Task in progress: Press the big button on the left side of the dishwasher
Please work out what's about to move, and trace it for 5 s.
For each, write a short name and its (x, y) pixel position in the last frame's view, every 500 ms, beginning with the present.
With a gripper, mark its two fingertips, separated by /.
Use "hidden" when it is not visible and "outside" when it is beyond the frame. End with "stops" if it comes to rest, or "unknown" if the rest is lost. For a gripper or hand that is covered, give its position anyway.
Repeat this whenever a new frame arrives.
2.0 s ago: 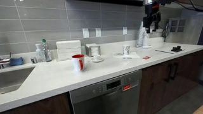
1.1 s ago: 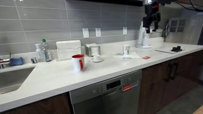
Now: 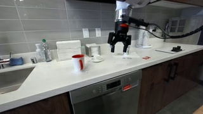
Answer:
gripper: (123, 53)/(112, 53) (119, 55)/(108, 55) (116, 60)/(102, 62) (109, 72)/(98, 74) (101, 84)/(99, 84) (106, 89)/(105, 89) (105, 88)/(105, 88) (102, 89)/(102, 89) (98, 93)/(98, 93) (98, 93)/(97, 93) (96, 93)/(96, 93)

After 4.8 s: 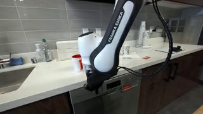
gripper: (96, 93)/(96, 93) (96, 93)/(96, 93) (95, 93)/(95, 93) (95, 92)/(95, 92) (95, 92)/(95, 92) (95, 93)/(95, 93) (95, 93)/(95, 93) (94, 93)/(94, 94) (94, 101)/(94, 101) (115, 102)/(108, 105) (135, 77)/(122, 82)

